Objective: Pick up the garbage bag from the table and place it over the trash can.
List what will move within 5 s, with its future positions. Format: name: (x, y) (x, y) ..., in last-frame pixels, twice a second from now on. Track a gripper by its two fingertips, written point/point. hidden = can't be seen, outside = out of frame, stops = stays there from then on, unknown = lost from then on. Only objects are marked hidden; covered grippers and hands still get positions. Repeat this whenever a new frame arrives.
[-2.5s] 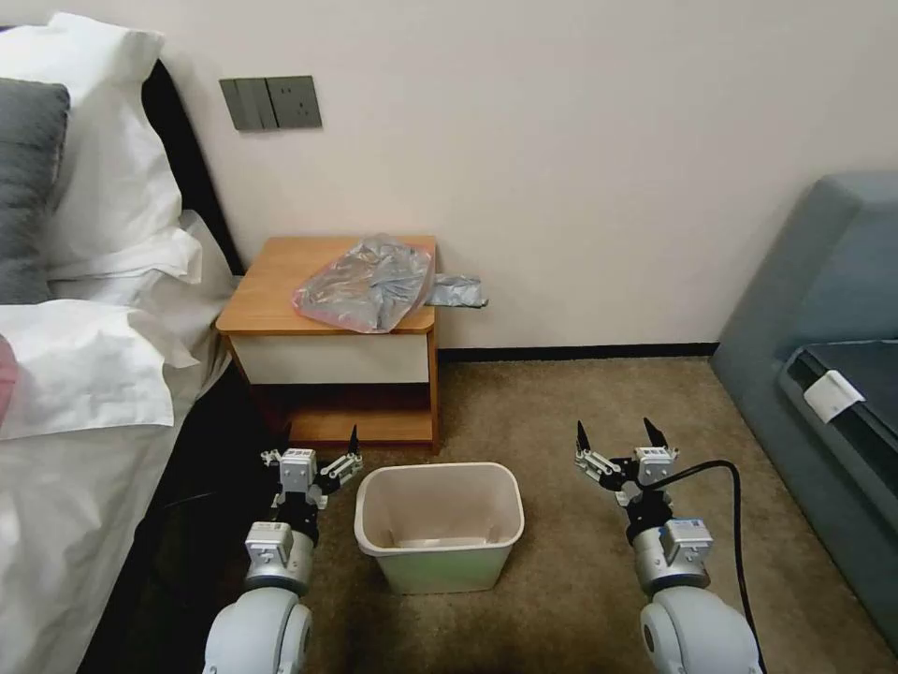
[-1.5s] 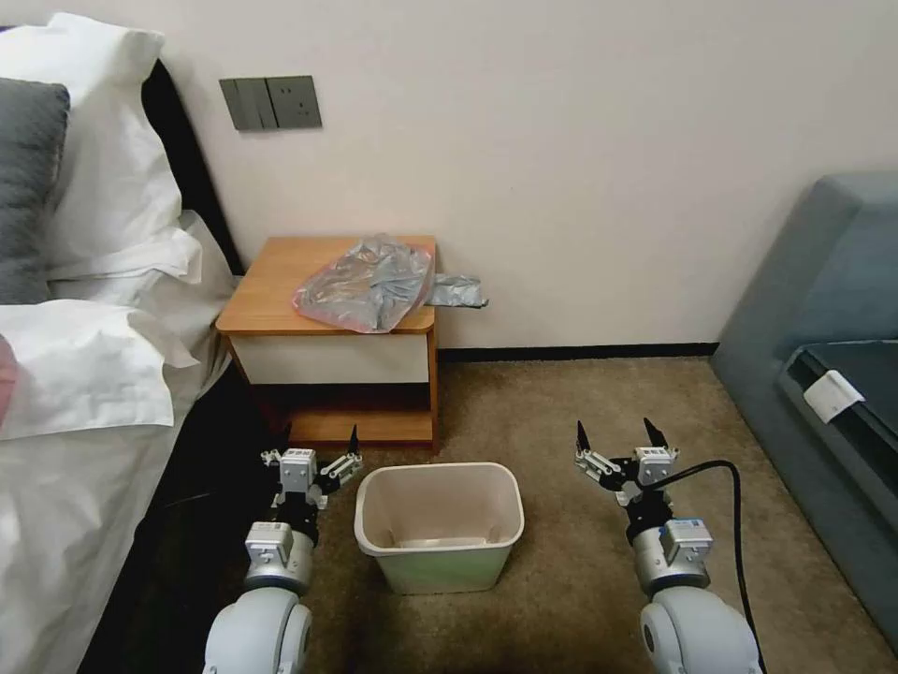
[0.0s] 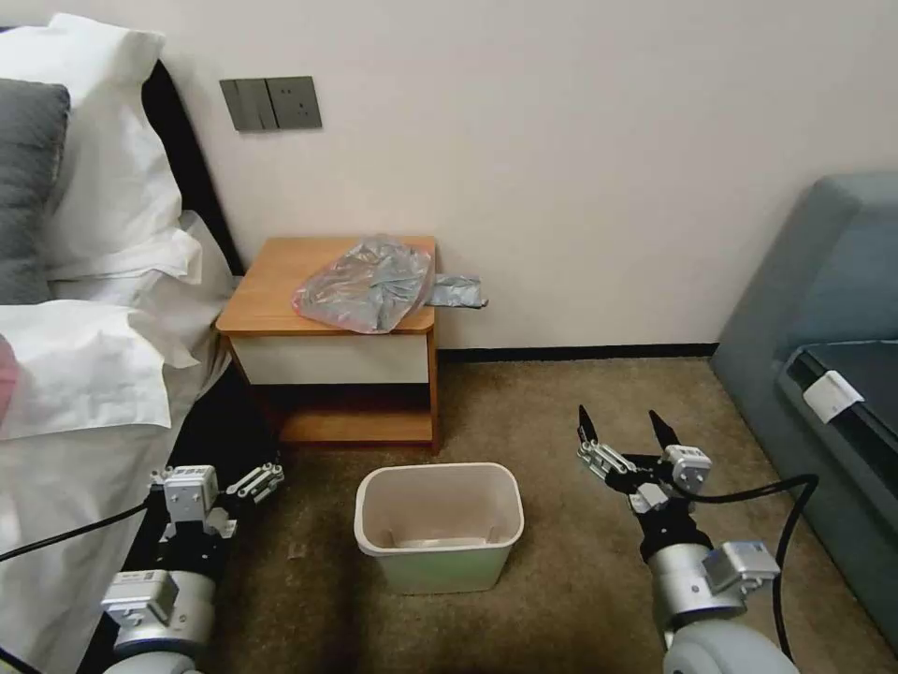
gray plastic garbage bag: (377, 285) (377, 285) (377, 285) (377, 285) (376, 286) (378, 340) (384, 430) (386, 494) (381, 517) (370, 529) (371, 530)
robot's left gripper: (194, 432)/(276, 429) (192, 434)/(275, 431) (180, 432)/(267, 426) (177, 433)/(265, 426) (176, 431)/(265, 423) (175, 432)/(264, 424) (174, 431)/(261, 423) (169, 435)/(255, 425) (172, 436)/(257, 426) (191, 444)/(271, 435) (288, 481)/(345, 475)
robot's right gripper: (650, 416)/(582, 410) (543, 380)/(515, 351) (484, 348)/(477, 309) (473, 318)/(468, 282) (469, 301)/(466, 285) (455, 308)/(455, 307) (458, 388)/(458, 387) (469, 473)/(469, 472) (496, 496)/(476, 483) (545, 476)/(504, 444) (568, 460)/(527, 425)

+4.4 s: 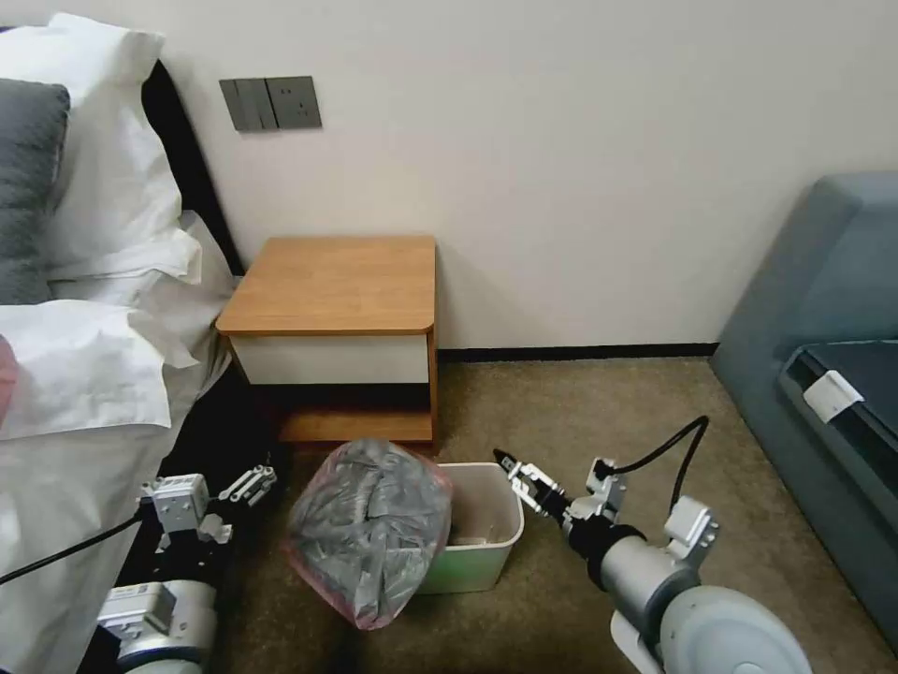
gray plastic garbage bag: (370, 529) (370, 529) (371, 530) (373, 531) (379, 530) (389, 527) (396, 529) (400, 532) (393, 514) (381, 485) (380, 480)
pale green trash can: (439, 527) (439, 527) (439, 527) (439, 527) (439, 527) (439, 527) (439, 527) (437, 528) (427, 494) (416, 461) (416, 455)
robot's left gripper: (183, 441)/(265, 432) (273, 473)/(336, 467) (303, 501)/(343, 493) (296, 510)/(333, 494) (308, 517)/(339, 500) (338, 507)/(368, 496) (346, 509)/(372, 500) (359, 514)/(375, 509) (352, 491)/(357, 489) (333, 446)/(339, 445) (335, 446)/(341, 445)
robot's right gripper: (536, 483)/(498, 454) (568, 459)/(527, 425) (571, 463)/(530, 429) (567, 467)/(525, 434) (567, 469)/(525, 437) (570, 468)/(528, 435) (574, 469)/(533, 435) (577, 478)/(537, 443) (550, 434)/(507, 415) (483, 443)/(435, 464) (449, 453)/(416, 467)

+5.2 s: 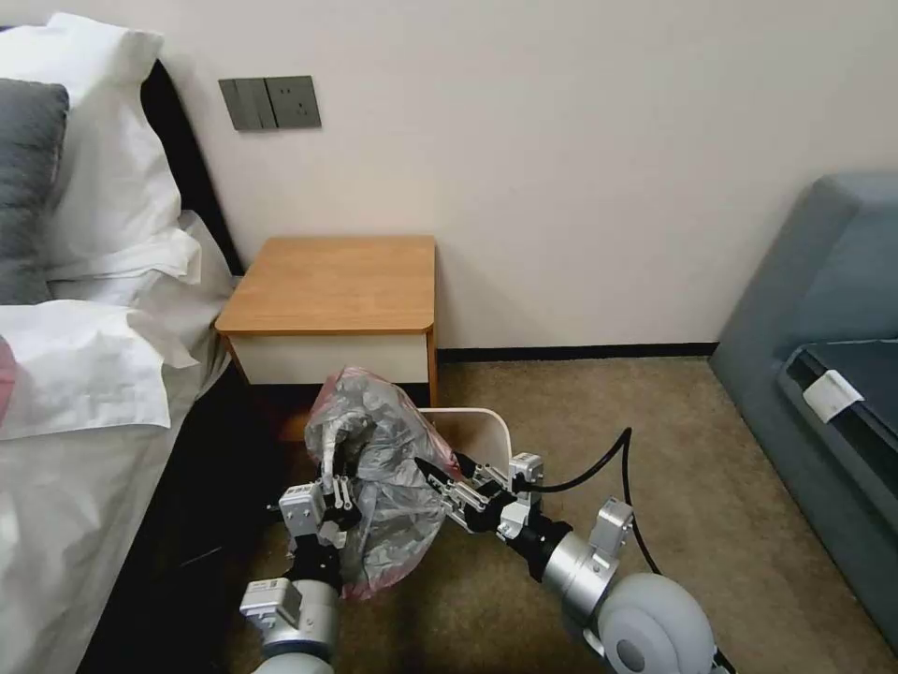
gray plastic garbage bag: (380, 480) (379, 484) (393, 462) (410, 434) (405, 433) (401, 433) (397, 433) (388, 434) (380, 435) (381, 449) (389, 466)
pale green trash can: (417, 455) (416, 455) (413, 452) (411, 448) (406, 441) (400, 435) (394, 428) (386, 429) (377, 431) (380, 444) (389, 460)
robot's left gripper: (335, 446)/(341, 444) (333, 449)/(339, 448) (333, 457)/(338, 456) (328, 448)/(333, 446) (310, 432)/(315, 430) (313, 431)/(317, 428) (313, 430)/(317, 428) (311, 431)/(315, 429) (307, 432)/(311, 429) (288, 442)/(294, 441) (318, 440)/(324, 439)
robot's right gripper: (443, 454)/(420, 463) (431, 458)/(431, 458) (468, 387)/(468, 388) (497, 357)/(497, 357) (512, 389)/(512, 389) (497, 410)/(497, 410) (501, 419)/(501, 419) (494, 423)/(493, 423) (498, 421)/(496, 422) (522, 381)/(491, 400) (364, 457)/(361, 465)

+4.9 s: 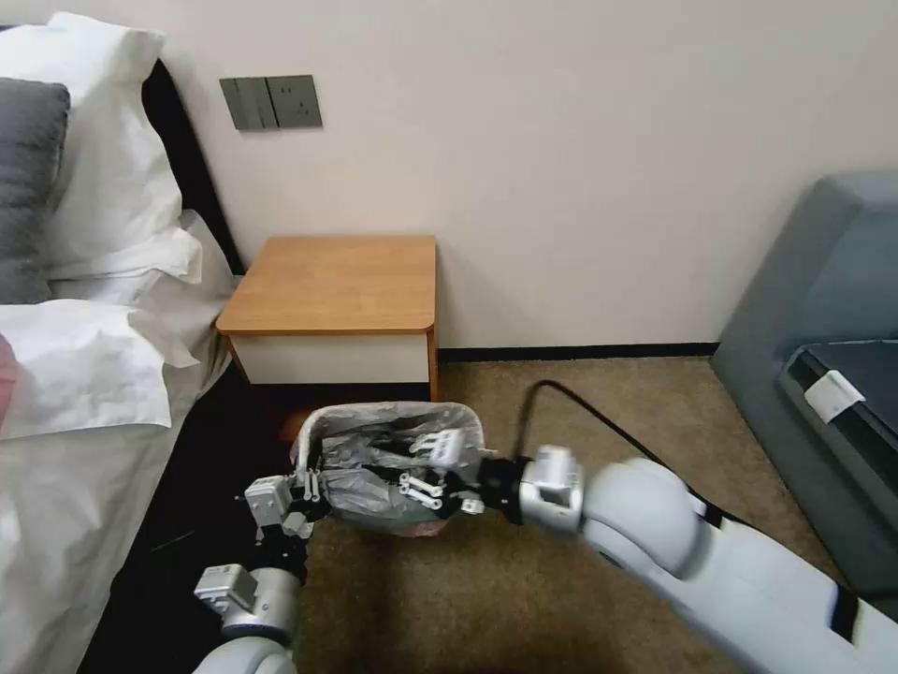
gray plastic garbage bag: (389, 466) (389, 464) (395, 463) (400, 461) (381, 458) (396, 491) (428, 521) (444, 531) (443, 517) (441, 504) (441, 503)
pale green trash can: (389, 461) (391, 458) (399, 457) (405, 454) (382, 452) (396, 488) (426, 520) (439, 532) (440, 519) (439, 509) (439, 508)
robot's left gripper: (316, 440)/(321, 439) (314, 436)/(320, 435) (321, 426)/(327, 426) (324, 421)/(330, 421) (303, 433)/(309, 432) (307, 465)/(312, 464) (357, 505)/(361, 503) (365, 518)/(376, 515) (331, 507)/(374, 497) (260, 466)/(331, 461) (237, 499)/(314, 492)
robot's right gripper: (368, 456)/(363, 470) (367, 449)/(367, 449) (366, 452)/(366, 452) (391, 451)/(391, 451) (374, 445)/(374, 445) (369, 397)/(369, 398) (544, 387)/(509, 400) (573, 396)/(505, 417) (581, 398)/(513, 417) (619, 446)/(553, 458) (656, 486)/(585, 490)

